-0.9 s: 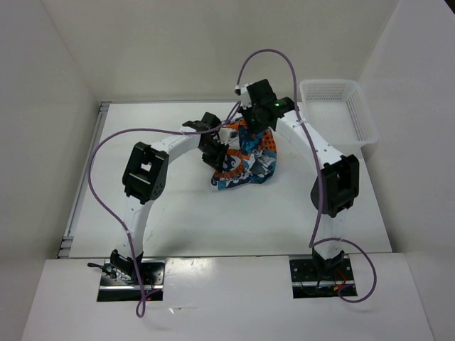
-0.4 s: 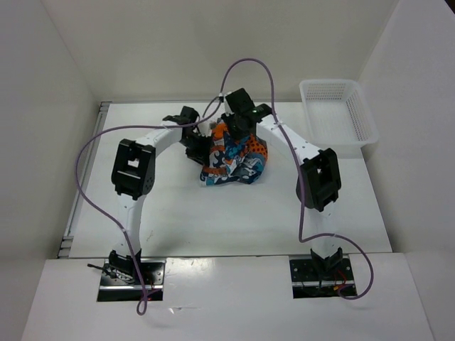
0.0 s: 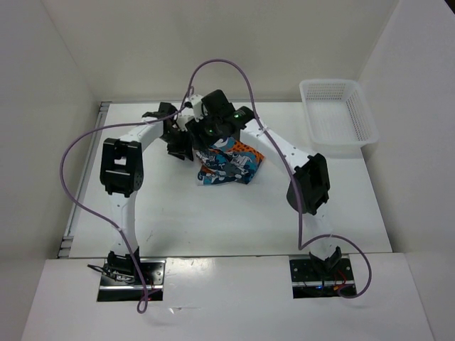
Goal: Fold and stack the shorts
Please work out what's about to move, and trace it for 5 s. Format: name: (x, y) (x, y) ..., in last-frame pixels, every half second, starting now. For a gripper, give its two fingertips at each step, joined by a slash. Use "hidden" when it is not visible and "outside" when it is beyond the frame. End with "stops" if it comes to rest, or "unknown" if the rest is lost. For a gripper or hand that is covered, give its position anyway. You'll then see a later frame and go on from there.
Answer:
robot's left gripper: (185, 159)/(192, 159) (202, 138)/(213, 142) (198, 169)/(205, 172) (194, 175)/(203, 178) (178, 162)/(188, 163) (183, 164)/(192, 165) (187, 179)/(196, 179) (193, 180)/(193, 180) (193, 180)/(193, 180) (187, 179)/(191, 178) (186, 139)/(196, 141)
robot's right gripper: (194, 148)/(204, 140) (239, 160)/(247, 152) (249, 177)/(249, 177) (252, 177)/(253, 176) (231, 170)/(236, 157) (207, 162)/(213, 151) (211, 162)/(213, 158) (210, 160)/(210, 160) (209, 162)/(209, 162) (205, 184)/(208, 176) (212, 169)/(217, 155)

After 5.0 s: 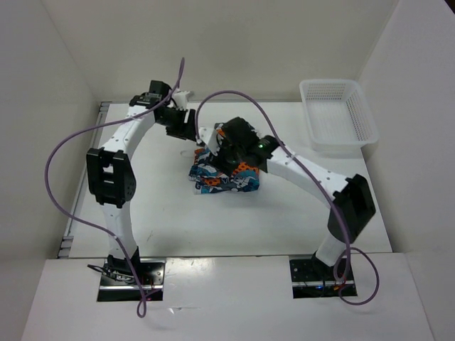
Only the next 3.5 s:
robot's left gripper: (188, 140)/(199, 141) (199, 155)/(203, 156) (200, 155)/(200, 155) (195, 152)/(200, 153) (190, 135)/(202, 139) (172, 149)/(188, 153) (144, 147)/(162, 149) (144, 146)/(163, 148)
robot's right gripper: (217, 170)/(222, 157) (250, 195)/(253, 186) (255, 181)/(255, 181) (257, 191)/(259, 180) (251, 158)/(265, 134) (318, 137)/(344, 133) (322, 150)/(348, 151) (326, 148)/(352, 153)

